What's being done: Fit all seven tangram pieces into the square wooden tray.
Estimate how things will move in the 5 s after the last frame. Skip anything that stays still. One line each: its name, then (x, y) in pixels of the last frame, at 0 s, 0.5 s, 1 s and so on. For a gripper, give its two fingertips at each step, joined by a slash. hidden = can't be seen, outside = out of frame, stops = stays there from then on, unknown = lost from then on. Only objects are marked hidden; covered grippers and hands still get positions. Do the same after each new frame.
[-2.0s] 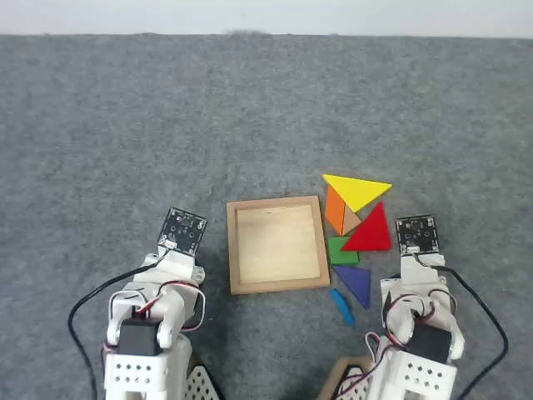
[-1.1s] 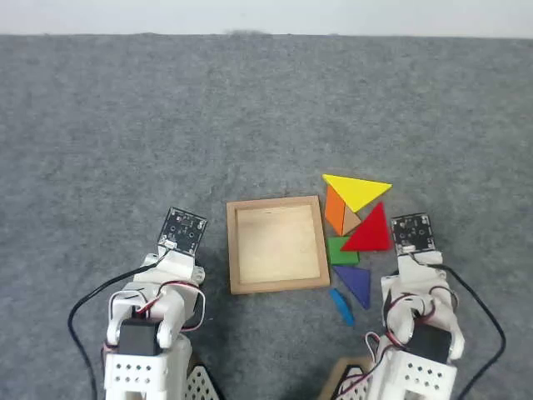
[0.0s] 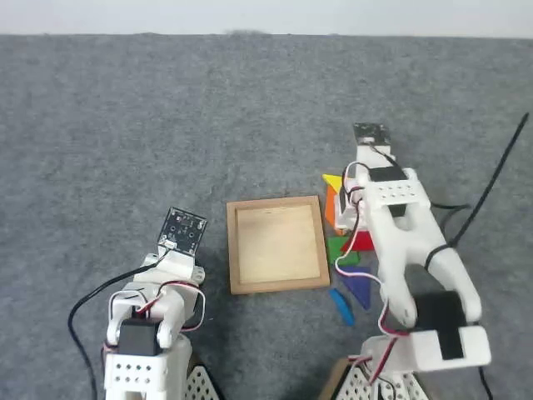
large red triangle: (371, 233) (371, 239) (375, 240) (373, 242) (375, 244) (375, 246) (374, 250) (375, 251) (372, 254) (369, 257) (369, 260)
purple triangle: (356, 282) (356, 282) (356, 282) (356, 282) (356, 282) (356, 284) (356, 289) (356, 290) stops
right gripper: (360, 219)/(371, 217) (361, 233)/(380, 231) (367, 231)/(384, 230) (360, 222)/(379, 219) (365, 236)/(385, 234) (369, 231)/(386, 230) (368, 230)/(385, 229) (363, 243)/(380, 242) (364, 241)/(382, 239) (361, 243)/(380, 241) (356, 251)/(376, 248)

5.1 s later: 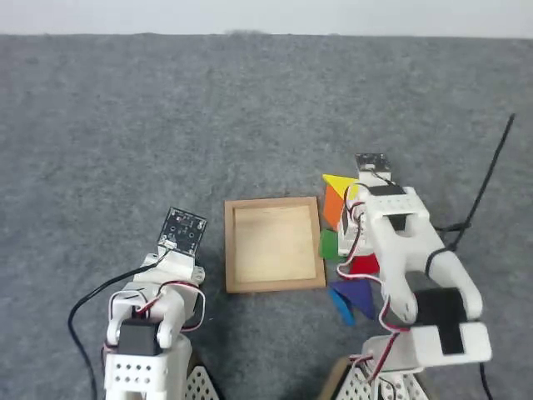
large red triangle: (369, 260) (373, 262) (374, 266) (371, 269) (326, 255) (282, 240) (268, 235) (277, 223) (276, 220) (272, 218) (269, 216)
purple triangle: (356, 294) (356, 294) (356, 294) (366, 315) hidden hidden (366, 315) stops
small blue triangle: (341, 307) (341, 307) (341, 307) (333, 314) stops
right gripper: (355, 252)/(375, 250) (373, 245)/(392, 245) (384, 250)/(404, 252) (367, 266)/(377, 266) (321, 254)/(331, 251) (276, 242)/(284, 236) (263, 237)/(271, 231) (273, 220)/(281, 214) (278, 219)/(287, 214) (283, 223)/(291, 217) (287, 226)/(296, 221)

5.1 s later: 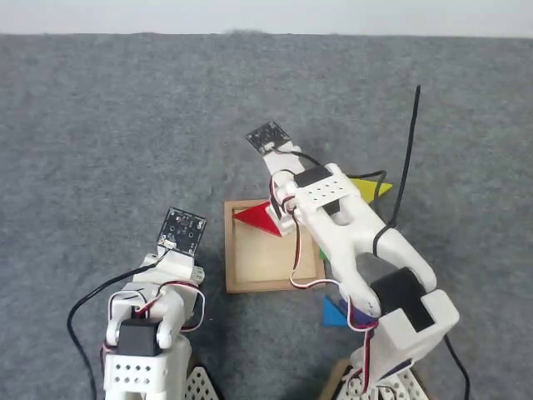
large red triangle: (268, 216) (270, 222) (272, 228) (274, 234) (273, 227) (272, 216) stops
right gripper: (288, 227)/(297, 222) (284, 217)/(292, 213) (279, 208)/(287, 204) (297, 230)/(305, 226) (299, 232)/(307, 228) (297, 229)/(305, 225) (320, 216)/(331, 208) (350, 200)/(365, 188) (355, 201)/(370, 181) (355, 206)/(368, 180) (356, 206)/(368, 180)

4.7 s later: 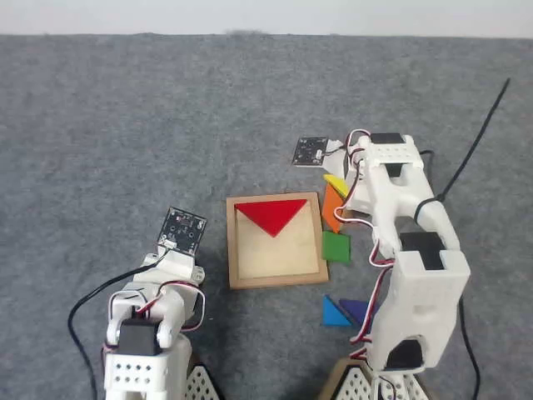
large yellow triangle: (356, 190) (359, 190) (376, 178) hidden hidden (311, 241) (310, 238) (305, 238) stops
green square: (336, 248) (336, 248) (336, 248) (336, 248) (337, 248) (353, 251) (345, 250) (345, 250) (345, 250) hidden hidden
right gripper: (356, 208)/(366, 179) (356, 204)/(369, 181) (370, 193)/(386, 172) (311, 235)/(331, 217) (286, 254)/(306, 239) (293, 231)/(313, 219) (317, 241)/(328, 237) (302, 249)/(311, 244) (298, 244)/(307, 239) (287, 239)/(297, 234) (303, 231)/(313, 226)

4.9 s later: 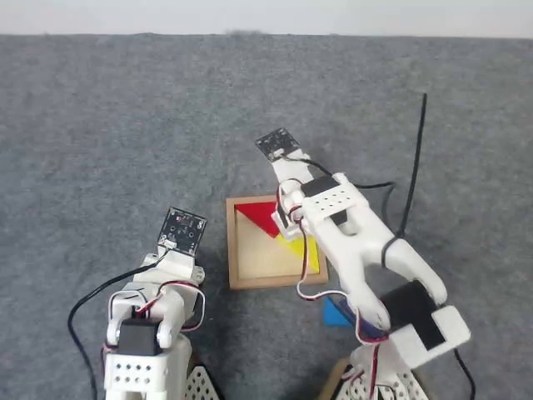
small tan triangle: hidden hidden (343, 224) (343, 224) (342, 225) (352, 224) (359, 225) hidden hidden hidden hidden
right gripper: (295, 233)/(304, 227) (338, 225)/(349, 221) (326, 209)/(345, 204) (322, 202)/(343, 199) (317, 205)/(338, 201) (326, 210)/(348, 206) (334, 201)/(355, 199) (333, 201)/(351, 198) (331, 203)/(345, 201) (323, 208)/(333, 206) (289, 228)/(297, 224)

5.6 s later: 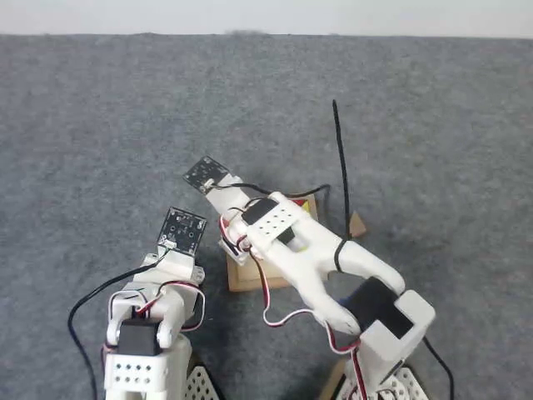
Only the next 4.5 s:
orange parallelogram: hidden (253, 241) (257, 240) (260, 244) (256, 239) (253, 236) hidden hidden (276, 251) (294, 252)
right gripper: (247, 252)/(255, 245) (250, 242)/(258, 235) (252, 238)/(262, 230) (256, 239)/(264, 233) (260, 246)/(268, 239) (268, 258)/(276, 252) (251, 252)/(258, 246) (252, 255)/(259, 248) (284, 269)/(291, 263) (310, 274)/(317, 267)

